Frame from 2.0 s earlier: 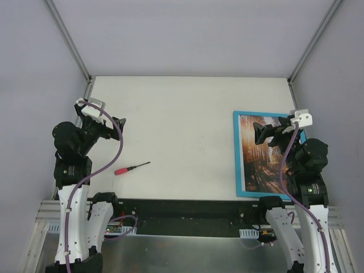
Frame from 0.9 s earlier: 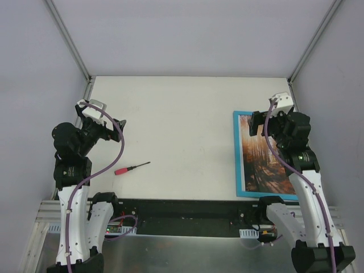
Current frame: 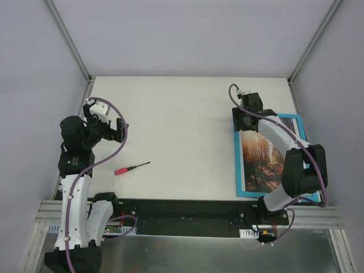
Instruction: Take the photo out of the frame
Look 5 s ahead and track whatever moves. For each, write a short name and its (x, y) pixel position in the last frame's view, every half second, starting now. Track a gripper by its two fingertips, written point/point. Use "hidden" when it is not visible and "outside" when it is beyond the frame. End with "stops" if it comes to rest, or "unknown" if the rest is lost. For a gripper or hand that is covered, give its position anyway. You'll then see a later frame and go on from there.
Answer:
blue picture frame with photo: (272, 155) (272, 155) (272, 155) (271, 154) (269, 153) (263, 150) (250, 145) (243, 144) stops
robot's left gripper: (106, 114)/(127, 123) (108, 116)/(129, 121) (119, 104)/(139, 109) (151, 107)/(168, 113) (169, 112)/(184, 110) (188, 122)/(201, 115) (195, 121)/(207, 113) (202, 119)/(211, 109) (202, 120)/(210, 110) (200, 121)/(208, 111) (203, 121)/(211, 111)
robot's right gripper: (237, 128)/(248, 126) (234, 137)/(243, 136) (233, 140)/(241, 139) (235, 140)/(239, 140) (235, 140)/(238, 140) (228, 140)/(231, 140) (216, 134)/(218, 134) (205, 134)/(208, 134) stops

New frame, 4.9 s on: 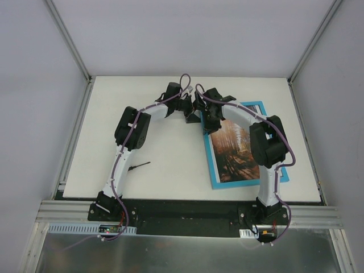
blue picture frame with photo: (241, 143) (239, 143) (239, 143) (233, 134) (226, 126) (225, 125) (222, 120) (221, 117) (219, 112) (215, 103) (224, 101)
robot's left gripper: (203, 121)/(211, 111) (205, 121)/(209, 116) (206, 120)/(208, 118) (201, 114)/(202, 111) (196, 103)/(197, 101) (194, 102)/(195, 100) (190, 99)/(191, 96) (188, 97)/(189, 94) (175, 91)/(178, 77) (147, 93)/(150, 81) (148, 105)/(152, 94)
robot's right gripper: (205, 134)/(207, 133) (203, 132)/(205, 132) (204, 127)/(217, 124) (201, 132)/(215, 123) (199, 130)/(210, 119) (199, 130)/(206, 120) (203, 129)/(207, 122) (204, 124)/(206, 120) (203, 118)/(205, 114) (204, 105)/(206, 102) (213, 97)/(216, 94)

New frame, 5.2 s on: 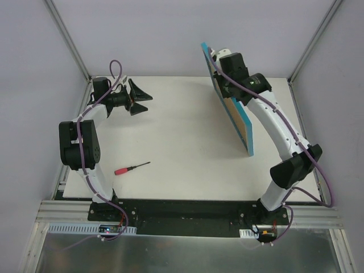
blue picture frame with photo: (229, 101) (243, 99) (247, 102) (235, 108) (224, 115) (217, 120) (210, 126) (205, 130) (200, 133) (198, 133) (196, 133)
robot's left gripper: (148, 107)/(152, 96) (149, 110)/(152, 98) (161, 114)/(167, 103) (175, 119)/(181, 109) (177, 123)/(184, 113) (177, 123)/(184, 114) (176, 124)/(183, 114) (169, 124)/(176, 114) (166, 125)/(173, 115) (160, 124)/(167, 113) (148, 121)/(157, 112)
robot's right gripper: (225, 90)/(229, 88) (248, 83)/(252, 83) (258, 87)/(262, 88) (255, 97)/(258, 98) (246, 108)/(249, 109) (242, 113)/(244, 114) (237, 124)/(238, 125) (232, 130)/(234, 132) (224, 135)/(230, 139) (222, 134)/(231, 137) (228, 135)/(243, 132)

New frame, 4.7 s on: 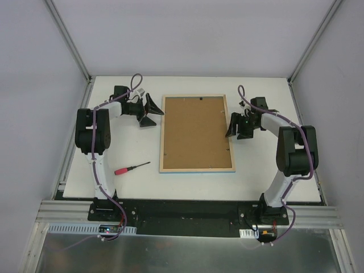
red-handled screwdriver: (131, 168) (131, 168) (131, 168) (131, 168) (131, 167) (137, 156) (173, 134) (193, 123) (195, 125) (198, 131) hidden
robot's left gripper: (157, 122)/(164, 112) (132, 117)/(144, 115) (115, 149)/(129, 160) (117, 163)/(126, 177) (116, 170)/(120, 179) (123, 166)/(124, 168) (161, 144)/(162, 146) (186, 137)/(187, 138) (188, 139)/(189, 139) (189, 143)/(191, 144) (191, 146)/(192, 146)
robot's right gripper: (226, 136)/(237, 138) (221, 126)/(236, 116) (214, 126)/(229, 112) (221, 128)/(236, 112) (222, 129)/(238, 114) (218, 135)/(231, 118) (216, 146)/(221, 124) (213, 147)/(211, 126) (204, 146)/(198, 129) (201, 142)/(195, 126) (197, 137)/(195, 131)

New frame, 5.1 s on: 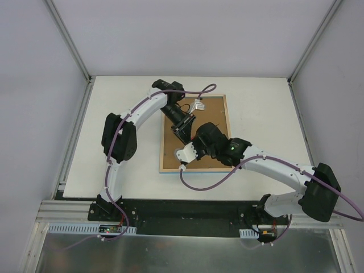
red-handled screwdriver: hidden hidden (223, 104) (230, 105) (232, 107) (227, 115) (222, 127) (220, 138) (220, 141) (227, 139) (238, 131)
robot's left gripper: (190, 145)/(191, 146) (174, 115)/(180, 118) (187, 104)/(187, 115) (208, 116)/(208, 126) (221, 128)/(221, 132) (219, 135)/(219, 135) (203, 148)/(203, 148) (203, 156)/(203, 157) (203, 156)/(203, 157) (195, 139)/(197, 152) (144, 117)/(158, 131)
robot's right gripper: (197, 136)/(197, 135) (203, 138)/(203, 136) (219, 102)/(220, 101) (229, 100)/(229, 101) (229, 104)/(229, 104) (224, 105)/(227, 105) (218, 131)/(224, 125) (212, 140)/(215, 135) (213, 141)/(214, 140) (216, 143)/(217, 141) (233, 127)/(236, 125)

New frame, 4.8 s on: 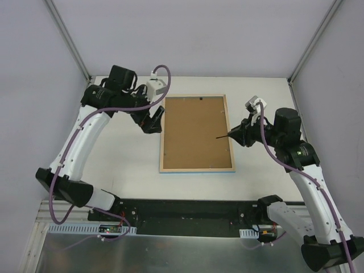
blue picture frame with photo: (196, 133) (196, 133) (196, 133) (196, 133) (198, 134) (201, 139) stops
red-handled screwdriver: (235, 135) (244, 126) (249, 117) (243, 104) (233, 100) (226, 97) (211, 97) (201, 96) (199, 95) stops
robot's left gripper: (152, 115)/(163, 130) (140, 117)/(157, 125) (151, 124)/(165, 127) (158, 126)/(166, 127) (164, 130)/(168, 130) (167, 134)/(170, 135) stops
robot's right gripper: (228, 133)/(231, 130) (236, 125)/(239, 122) (241, 115)/(245, 113) (235, 103)/(238, 101) (225, 102)/(228, 100) (221, 99)/(224, 98) (201, 100)/(204, 100) (193, 95)/(196, 95) stops

